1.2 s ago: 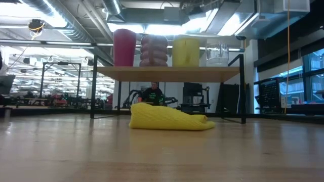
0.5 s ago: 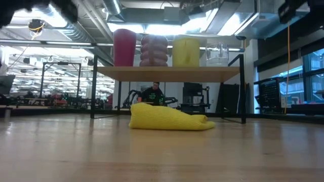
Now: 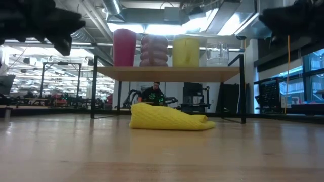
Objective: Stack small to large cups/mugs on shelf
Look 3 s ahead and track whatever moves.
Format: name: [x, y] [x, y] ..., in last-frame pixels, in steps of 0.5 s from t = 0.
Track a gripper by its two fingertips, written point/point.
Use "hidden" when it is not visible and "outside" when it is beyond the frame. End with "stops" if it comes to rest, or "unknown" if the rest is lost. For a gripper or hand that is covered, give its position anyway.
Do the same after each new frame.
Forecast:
robot's left gripper: [83, 23]/[80, 18] [82, 34]/[78, 30] stops
robot's right gripper: [263, 12]/[259, 17] [261, 43]/[257, 48] stops

